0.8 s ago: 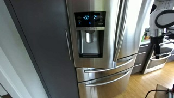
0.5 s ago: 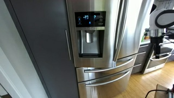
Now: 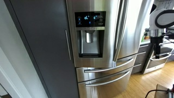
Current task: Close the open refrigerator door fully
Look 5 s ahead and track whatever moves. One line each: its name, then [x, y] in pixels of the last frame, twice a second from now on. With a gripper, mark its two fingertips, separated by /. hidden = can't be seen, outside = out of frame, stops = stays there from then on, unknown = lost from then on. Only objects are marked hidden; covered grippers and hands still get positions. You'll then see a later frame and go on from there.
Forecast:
gripper: [156, 55]/[157, 58] [156, 55]/[157, 58] [153, 54]/[155, 58] [145, 47]/[144, 53] [139, 36]/[136, 44] [133, 25]/[126, 33] [129, 21]/[121, 28] [125, 21]/[118, 27] [122, 22]/[117, 26] [119, 23]/[118, 24] [117, 23]/[117, 23]

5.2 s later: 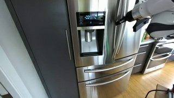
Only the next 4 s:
gripper: [117, 23]/[117, 23] [116, 22]/[116, 22] [118, 21]/[115, 23] [121, 16]/[114, 21] [120, 19]/[112, 23] [120, 21]/[112, 24] [127, 21]/[118, 25] [132, 20]/[123, 24] [143, 18]/[134, 20]

